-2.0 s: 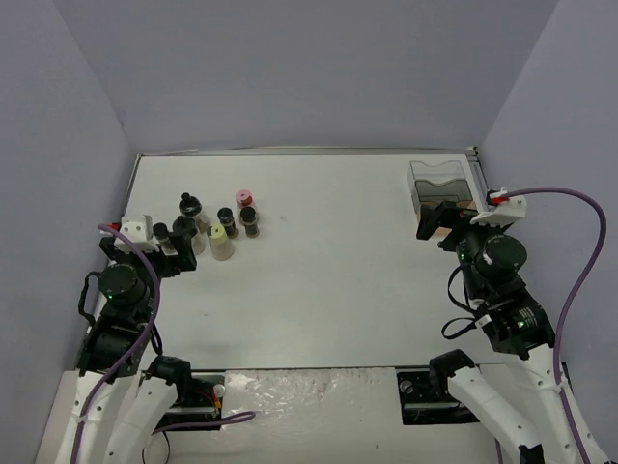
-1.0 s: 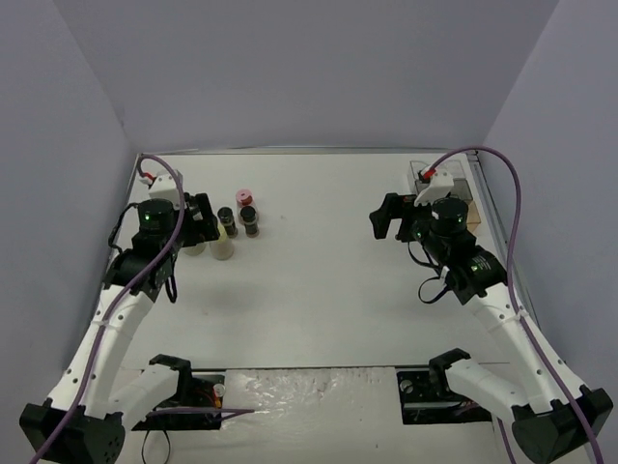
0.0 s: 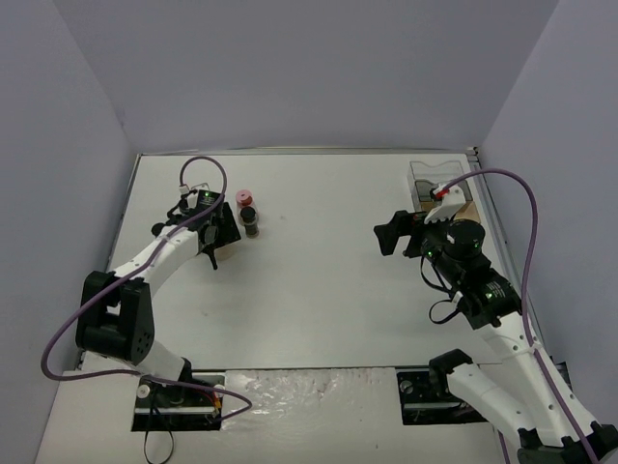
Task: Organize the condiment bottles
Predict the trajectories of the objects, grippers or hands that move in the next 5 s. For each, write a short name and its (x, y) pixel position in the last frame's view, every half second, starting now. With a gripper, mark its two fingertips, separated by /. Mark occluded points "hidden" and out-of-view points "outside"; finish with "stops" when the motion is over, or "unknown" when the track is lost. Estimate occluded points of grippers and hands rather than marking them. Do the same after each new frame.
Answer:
yellow-capped bottle: (220, 243) (220, 243) (259, 255) (328, 234) (335, 237) (335, 237) (335, 237) (359, 221) (399, 195) (439, 168) (456, 160)
robot's left gripper: (206, 247)/(232, 237) (213, 241)/(225, 237) (252, 255)/(265, 253) (328, 230)/(341, 233) (322, 234)/(350, 243) (257, 212)/(292, 215) (188, 227)/(224, 225) (177, 235)/(214, 232) stops
robot's right gripper: (375, 228)/(408, 222) (375, 231)/(408, 225) (375, 234)/(407, 228) (383, 236)/(417, 231) (386, 237)/(421, 233) (356, 237)/(387, 230) (327, 239)/(351, 225) (326, 235)/(338, 226) (377, 172)/(390, 168) (450, 145)/(464, 146) (453, 150)/(466, 151)

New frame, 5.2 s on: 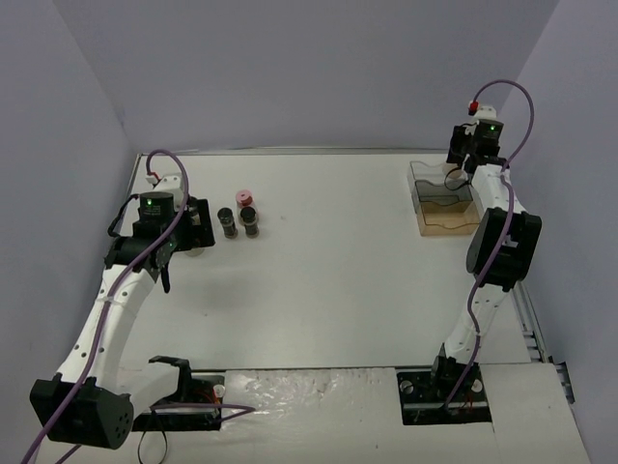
yellow-capped bottle: (457, 161) (453, 167) (451, 173) stops
pink-capped bottle: (246, 205) (246, 205) (246, 205) (246, 205) (246, 205) (246, 205) (246, 205) (255, 204) (308, 229) (335, 245) (336, 248)
robot's left gripper: (177, 236)/(212, 232) (180, 236)/(214, 233) (181, 236)/(216, 233) (185, 236)/(219, 232) (212, 227)/(245, 224) (231, 193)/(263, 190) (235, 200)/(262, 198) (251, 194)/(263, 194) (325, 212)/(336, 218) (329, 238)/(349, 251) (294, 212)/(325, 225)
robot's right gripper: (451, 151)/(464, 152) (448, 156)/(460, 157) (446, 163)/(458, 164) (440, 158)/(468, 161) (409, 146)/(444, 148) (396, 197)/(427, 199) (389, 204)/(419, 205) (390, 205)/(420, 206) (392, 207)/(424, 207) (393, 213)/(424, 214) (366, 227)/(396, 224)

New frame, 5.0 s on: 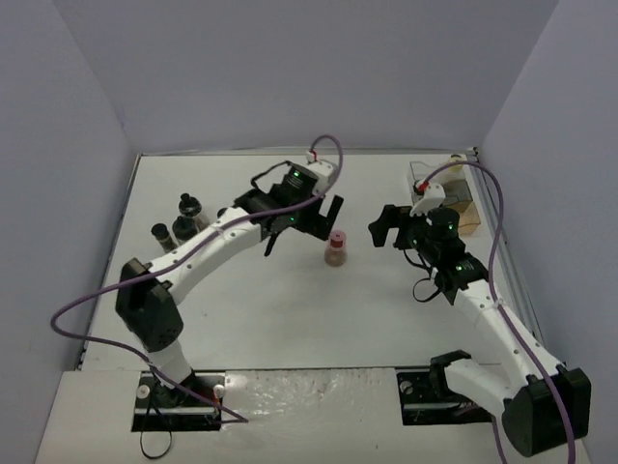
pink-capped bottle: (336, 248) (336, 248) (336, 248) (365, 210) (409, 170) (425, 165) (424, 171) stops
robot's left gripper: (301, 214)/(331, 228) (221, 227)/(257, 234) (198, 226)/(235, 229) (196, 226)/(232, 228) (196, 226)/(231, 227) (196, 227)/(231, 228) (196, 227)/(231, 228) (196, 228)/(231, 228) (202, 234)/(235, 230) (234, 212)/(267, 207) (245, 208)/(271, 204)
robot's right gripper: (369, 226)/(399, 223) (321, 245)/(350, 233) (325, 243)/(345, 237) (345, 217)/(358, 215) (418, 144)/(431, 147) (427, 150)/(439, 152) (418, 158)/(430, 159) (408, 159)/(432, 161) (410, 149)/(443, 153) (381, 210)/(411, 213) (380, 219)/(410, 220)

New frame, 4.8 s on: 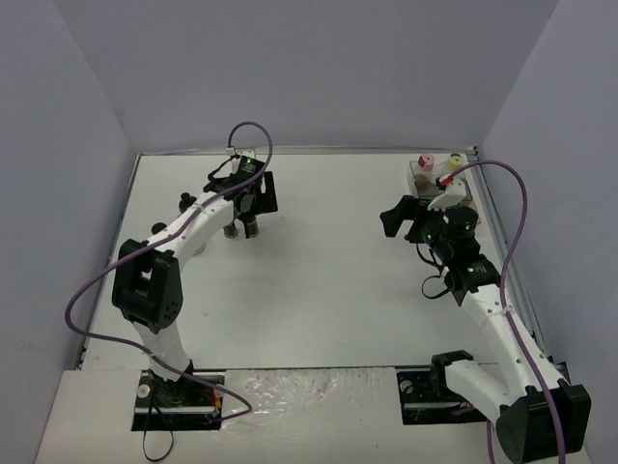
black-capped brown spice jar: (249, 221) (249, 221) (253, 222) (283, 227) (334, 243) (334, 243) (334, 243) (334, 242) (334, 241) hidden (455, 180)
robot's left gripper: (241, 211)/(270, 207) (245, 212)/(270, 209) (249, 218)/(264, 216) (287, 221)/(298, 222) (333, 238)/(343, 241) (319, 234)/(346, 242) (242, 217)/(277, 218) (204, 236)/(239, 236) (197, 237)/(231, 234) stops
robot's right gripper: (381, 215)/(411, 217) (380, 219)/(410, 220) (380, 220)/(410, 221) (381, 219)/(411, 220) (386, 221)/(416, 222) (387, 226)/(418, 226) (344, 238)/(373, 229) (323, 244)/(347, 231) (328, 239)/(337, 234) (390, 188)/(401, 187) (452, 172)/(463, 174)

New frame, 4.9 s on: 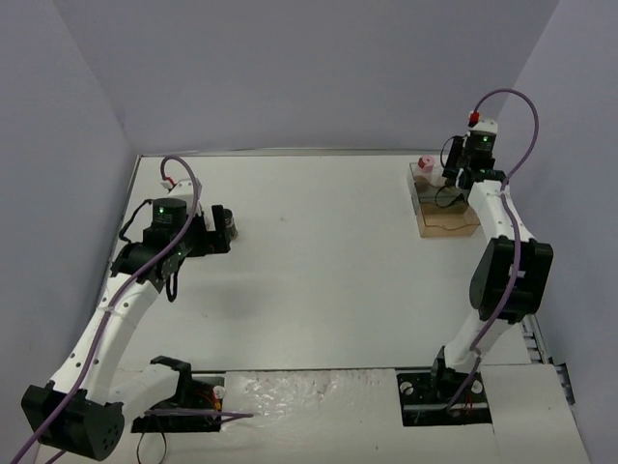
black-capped brown spice jar: (454, 177) (457, 189) stops
black-capped speckled spice jar: (228, 222) (228, 222) (228, 222) (228, 222) (228, 222) (228, 222) (238, 223) (268, 233) (312, 250) (330, 256) (330, 256)
robot's left gripper: (195, 238)/(229, 236) (194, 239)/(228, 236) (194, 239)/(228, 236) (195, 240)/(229, 236) (213, 235)/(245, 232) (218, 217)/(248, 214) (230, 221)/(241, 220) (296, 230)/(307, 232) (322, 248)/(340, 256) (274, 231)/(306, 239) (217, 231)/(252, 235)
robot's right gripper: (450, 167)/(462, 169) (453, 181)/(464, 184) (456, 184)/(466, 187) (449, 183)/(474, 190) (451, 171)/(482, 183) (426, 195)/(454, 206) (412, 197)/(440, 206) (402, 200)/(431, 205) (391, 206)/(420, 207) (354, 226)/(383, 217) (316, 255)/(341, 241)

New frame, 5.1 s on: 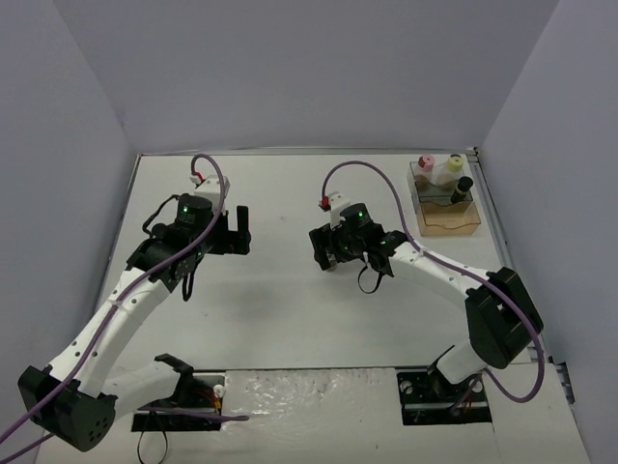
black-capped speckled spice jar: (330, 256) (330, 254) (404, 192) (444, 192) stops
robot's left gripper: (217, 233)/(251, 236) (210, 234)/(243, 235) (208, 234)/(241, 234) (205, 234)/(239, 233) (206, 234)/(239, 233) (205, 234)/(238, 233) (199, 234)/(233, 232) (153, 233)/(186, 217) (129, 228)/(154, 205) (145, 242)/(166, 222) (156, 237)/(168, 225)
robot's right gripper: (316, 257)/(340, 243) (326, 256)/(336, 251) (404, 186)/(415, 187) (443, 185)/(453, 189) (441, 187)/(451, 191) (439, 187)/(454, 193) (434, 180)/(462, 193) (415, 186)/(446, 196) (405, 202)/(435, 209) (398, 206)/(428, 212) (397, 207)/(427, 213)

